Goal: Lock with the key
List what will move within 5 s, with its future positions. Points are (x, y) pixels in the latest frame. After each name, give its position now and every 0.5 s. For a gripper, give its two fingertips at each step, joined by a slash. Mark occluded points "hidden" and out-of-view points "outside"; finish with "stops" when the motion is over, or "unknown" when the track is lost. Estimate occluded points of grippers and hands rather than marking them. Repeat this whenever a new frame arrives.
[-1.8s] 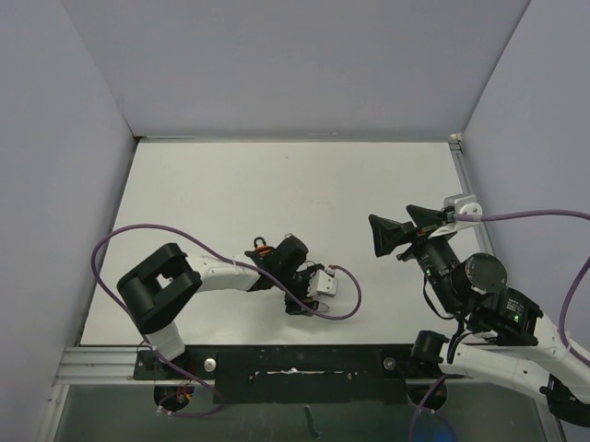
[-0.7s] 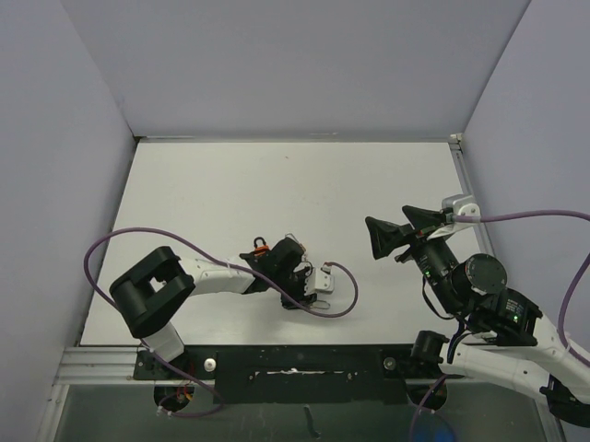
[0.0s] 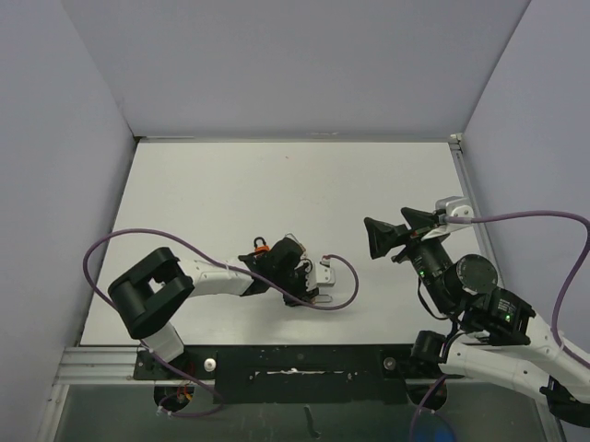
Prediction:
brass padlock: (319, 299) (321, 260) (313, 222) (306, 197) (307, 201) (312, 206) (319, 208) (321, 200) (323, 182) (338, 179) hidden
robot's left gripper: (313, 295)/(313, 302) (316, 254)/(318, 261) (299, 211)/(304, 217) (302, 200)/(305, 207) (304, 205)/(305, 212) (309, 211)/(310, 218) (316, 212)/(316, 219) (317, 204)/(318, 212) (320, 186)/(321, 194) (332, 183)/(338, 187) (319, 215)/(325, 218)
robot's right gripper: (366, 217)/(398, 209) (360, 220)/(391, 214) (345, 235)/(373, 224) (319, 245)/(343, 224) (308, 236)/(328, 213) (303, 231)/(316, 211) (303, 226)/(310, 215) (307, 220)/(307, 220) (292, 239)/(292, 239) (346, 190)/(346, 190) (376, 200)/(376, 200)

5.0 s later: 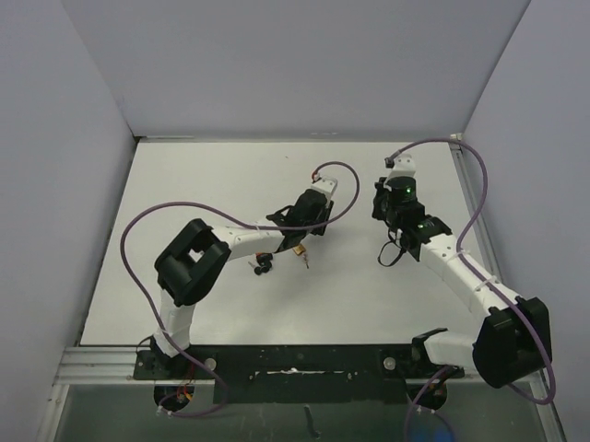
robot's left gripper: (319, 216)/(325, 219) (327, 224)/(333, 225) (332, 228)/(337, 228) (332, 228)/(340, 228) (316, 224)/(325, 224) (297, 203)/(307, 204) (269, 202)/(278, 203) (254, 208)/(265, 208) (243, 215)/(251, 214) (241, 219)/(248, 217) (241, 219)/(248, 218)
robot's right gripper: (375, 200)/(375, 200) (363, 222)/(363, 222) (358, 227)/(359, 227) (355, 228)/(360, 228) (352, 208)/(381, 210) (359, 210)/(380, 213) (317, 226)/(340, 215) (294, 243)/(314, 229) (292, 250)/(308, 239) (295, 254)/(306, 246) (297, 250)/(302, 246)

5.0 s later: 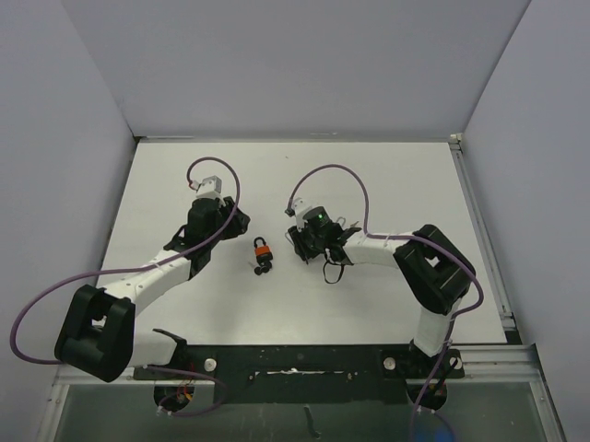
brass padlock: (295, 243) (293, 232) (309, 223) (316, 225) (317, 230) (318, 233) (318, 232) (318, 231) (319, 230) (321, 222) (323, 222)
robot's left gripper: (241, 219)/(248, 218) (246, 216)/(253, 215) (271, 196)/(276, 200) (286, 203)/(287, 211) (307, 221)/(306, 229) (302, 208)/(303, 215) (304, 216)/(305, 223) (308, 216)/(308, 223) (310, 218)/(310, 219) (313, 211)/(313, 211) (319, 217)/(319, 217)
robot's right gripper: (297, 250)/(302, 246) (295, 242)/(301, 237) (311, 235)/(317, 229) (324, 242)/(330, 235) (322, 244)/(327, 237) (321, 245)/(326, 237) (320, 244)/(325, 237) (320, 242)/(325, 234) (320, 242)/(325, 234) (321, 234)/(327, 226) (319, 232)/(325, 224)

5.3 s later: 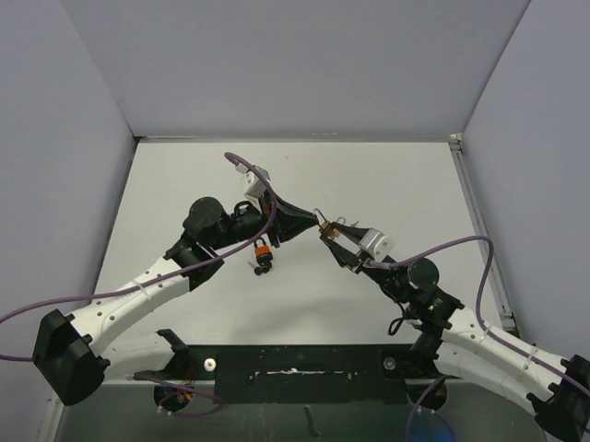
brass padlock: (324, 224) (327, 224) (326, 220) (325, 214) (325, 208) (325, 203) (324, 204) (313, 202) (311, 211) (313, 215) (316, 215)
small silver keys: hidden hidden hidden hidden hidden hidden (331, 221) (319, 216) (318, 227) (320, 232) (323, 231)
robot's left gripper: (318, 218)/(318, 218) (318, 218)/(318, 218) (319, 217)/(319, 217) (319, 212)/(319, 212) (320, 206)/(320, 206) (321, 202)/(321, 202) (318, 200)/(318, 200) (300, 191)/(300, 191) (305, 205)/(305, 205) stops
robot's right gripper: (322, 233)/(328, 226) (326, 234)/(332, 227) (324, 230)/(331, 222) (325, 223)/(332, 215) (323, 216)/(330, 209) (322, 211)/(329, 203) (323, 211)/(329, 203) (316, 223)/(338, 200) (336, 215)/(347, 204) (325, 229)/(334, 212) (319, 232)/(327, 214)

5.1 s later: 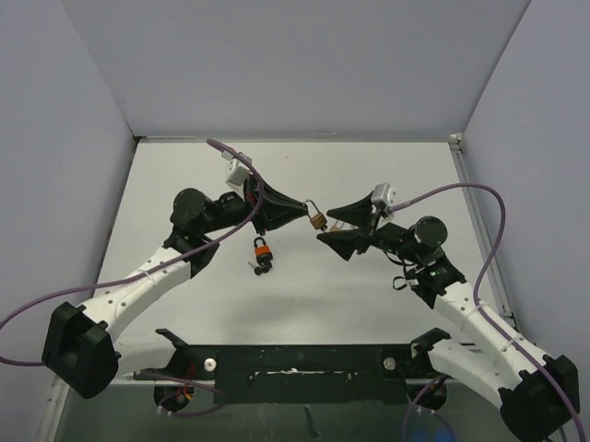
brass padlock: (316, 215) (314, 210) (308, 197) (301, 186) (294, 211) (291, 228) (294, 227) (291, 229) (290, 229) (290, 229) hidden
small silver keys: (324, 231) (320, 232) (316, 236) (316, 232) (313, 222) (310, 220) (307, 230) (304, 230) (304, 230) (304, 230) hidden
robot's left gripper: (308, 208)/(308, 208) (308, 204)/(308, 204) (295, 175)/(295, 175) (294, 177)/(294, 177) (286, 210)/(286, 210) (290, 220)/(290, 220) (291, 217)/(294, 217) (285, 216)/(293, 217) (279, 191)/(287, 193) (267, 197)/(276, 198) (227, 209)/(238, 208)
robot's right gripper: (318, 233)/(325, 214) (314, 227)/(314, 226) (307, 241)/(307, 240) (312, 228)/(313, 227) (314, 213)/(315, 213) (306, 219)/(306, 219) (301, 227)/(304, 226) (300, 221)/(309, 218) (308, 177)/(336, 171) (300, 198)/(323, 188) (265, 227)/(286, 211)

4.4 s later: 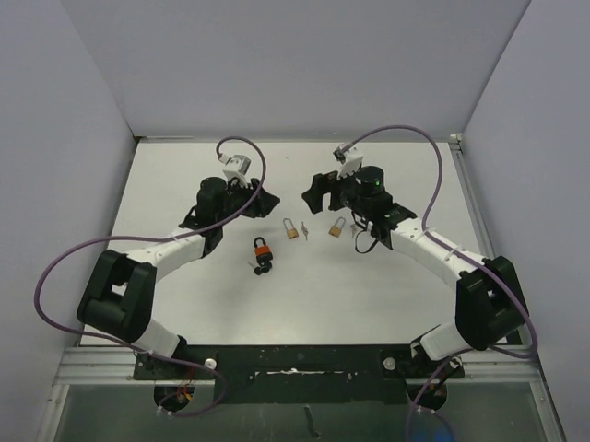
orange padlock: (263, 250) (263, 250) (263, 250) (263, 250) hidden hidden hidden hidden (303, 219) (301, 225) (299, 230)
robot's left gripper: (270, 196)/(279, 198) (229, 210)/(241, 209) (218, 212)/(231, 211) (215, 214)/(228, 213) (215, 217)/(228, 216) (216, 219)/(228, 217) (219, 217)/(231, 216) (228, 206)/(238, 205) (256, 185)/(259, 189) (276, 206)/(275, 211) (280, 211)/(279, 217)
robot's right gripper: (302, 195)/(328, 185) (267, 227)/(288, 211) (257, 253)/(277, 236) (251, 260)/(270, 246) (254, 258)/(268, 249) (257, 256)/(267, 248) (273, 252)/(283, 243) (290, 226)/(301, 216) (300, 230)/(308, 217) (298, 243)/(303, 228) (298, 245)/(302, 229)

